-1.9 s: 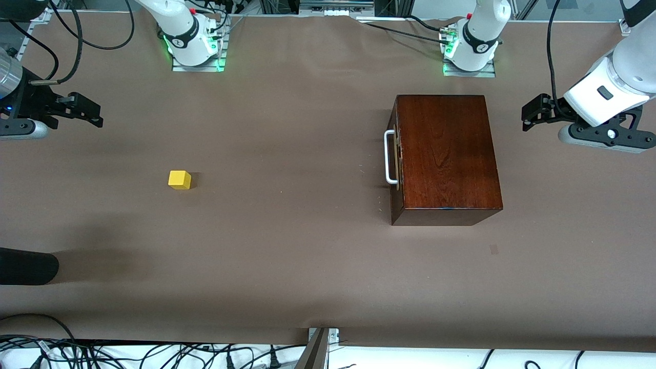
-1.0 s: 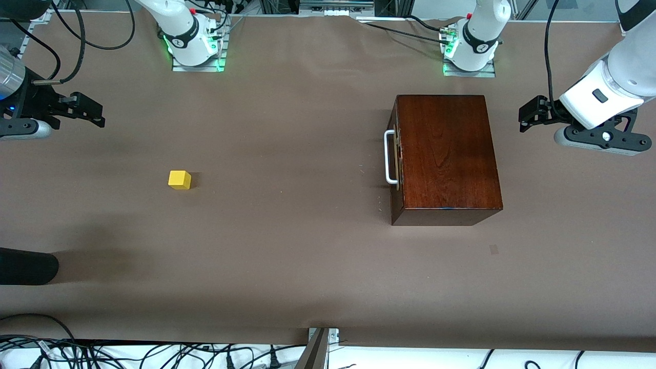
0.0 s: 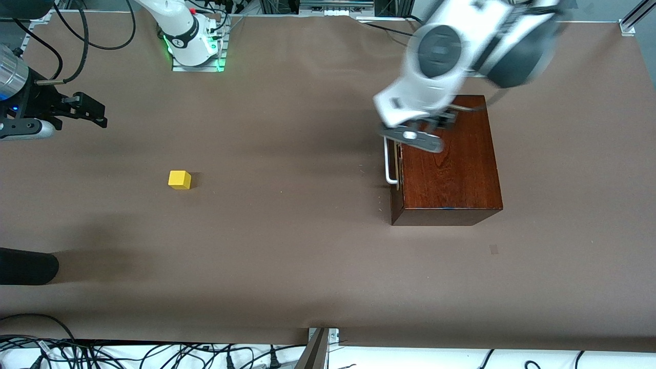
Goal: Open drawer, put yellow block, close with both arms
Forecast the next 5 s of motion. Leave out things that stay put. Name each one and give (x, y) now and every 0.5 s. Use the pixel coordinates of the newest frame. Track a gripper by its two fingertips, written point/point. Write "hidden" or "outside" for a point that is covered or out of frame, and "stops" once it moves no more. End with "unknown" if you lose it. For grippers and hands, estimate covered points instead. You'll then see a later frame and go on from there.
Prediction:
wooden drawer with white handle: (437, 158) (437, 158) (437, 158) (437, 158) (437, 158) (436, 158) (429, 158) (422, 158) (417, 158) (413, 158) (410, 158)
robot's left gripper: (397, 114)/(431, 125) (348, 135)/(380, 140) (364, 149)/(393, 149) (367, 153)/(395, 152) (363, 157)/(390, 156) (361, 160)/(388, 160) (349, 160)/(377, 160) (344, 159)/(372, 159) (339, 159)/(367, 159) (332, 160)/(360, 160) (333, 159)/(360, 158)
robot's right gripper: (62, 126)/(104, 124) (63, 129)/(104, 127) (64, 129)/(105, 127) (66, 132)/(107, 130) (71, 136)/(111, 132) (102, 154)/(137, 151) (135, 170)/(164, 169) (157, 181)/(184, 184) (165, 184)/(190, 187) (167, 180)/(192, 183) (174, 179)/(189, 181)

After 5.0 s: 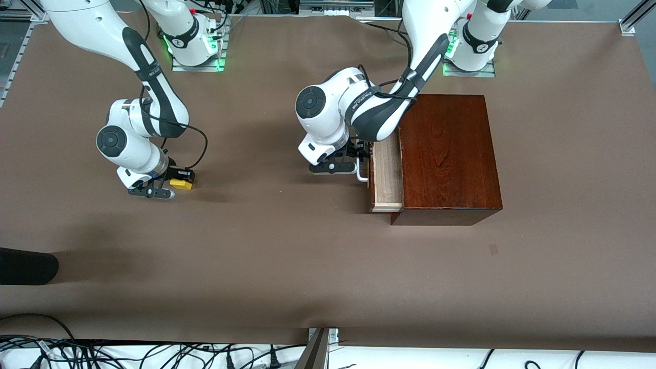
yellow block: (181, 180) (182, 181) (183, 182) (175, 180) (173, 175) (204, 162) (275, 142) (338, 121) (356, 124) (374, 127) (385, 131)
robot's left gripper: (333, 159)/(360, 158) (333, 158)/(361, 157) (326, 151)/(354, 151) (329, 144)/(360, 143) (416, 143)/(456, 138) (491, 136)/(535, 135) (506, 137)/(547, 140) (519, 135)/(560, 137) (524, 123)/(567, 123) (517, 122)/(559, 123) (516, 122)/(558, 123)
robot's right gripper: (174, 179)/(189, 181) (174, 180)/(189, 182) (177, 182)/(191, 183) (168, 180)/(184, 182) (158, 172)/(175, 173) (193, 163)/(212, 159) (261, 147)/(279, 136) (334, 123)/(346, 110) (371, 125)/(378, 110) (379, 132)/(383, 117) (383, 141)/(385, 127)

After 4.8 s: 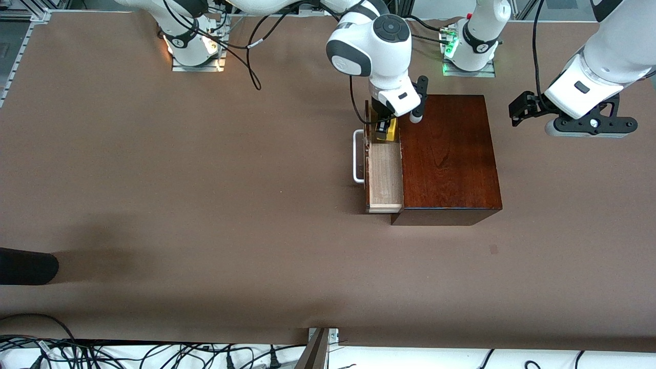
robot's left gripper: (515, 122)/(557, 123) (516, 122)/(558, 123) (515, 122)/(557, 123) (515, 122)/(557, 123) (511, 121)/(553, 122) (511, 121)/(553, 122) (512, 121)/(554, 122) (455, 97)/(491, 107) (393, 101)/(418, 127) (337, 126)/(342, 157) (338, 137)/(336, 165)
robot's right gripper: (383, 138)/(386, 124) (382, 146)/(383, 132) (379, 147)/(379, 133) (378, 147)/(378, 132) (375, 152)/(376, 128) (377, 131)/(383, 103) (266, 153)/(293, 124) (147, 151)/(189, 135) (69, 133)/(109, 131) (44, 126)/(83, 128) (46, 126)/(85, 127)

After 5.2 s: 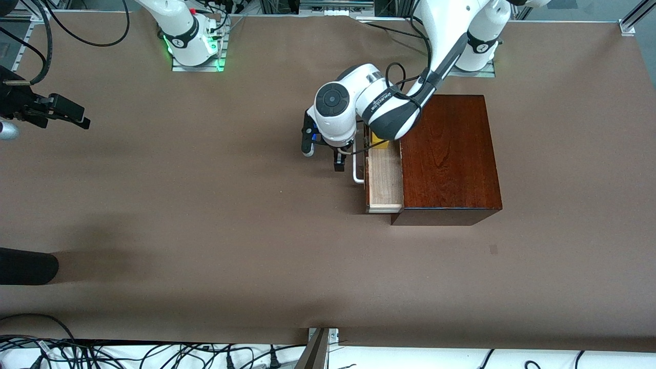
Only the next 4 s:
wooden drawer with white handle: (406, 158) (426, 158) (437, 158) stops
robot's left gripper: (344, 138)/(342, 165) (370, 143)/(367, 171) (382, 146)/(380, 175) (350, 133)/(358, 161) (413, 132)/(436, 159) (514, 139)/(554, 160) (570, 124)/(616, 135) (559, 123)/(600, 117) (549, 122)/(592, 121)

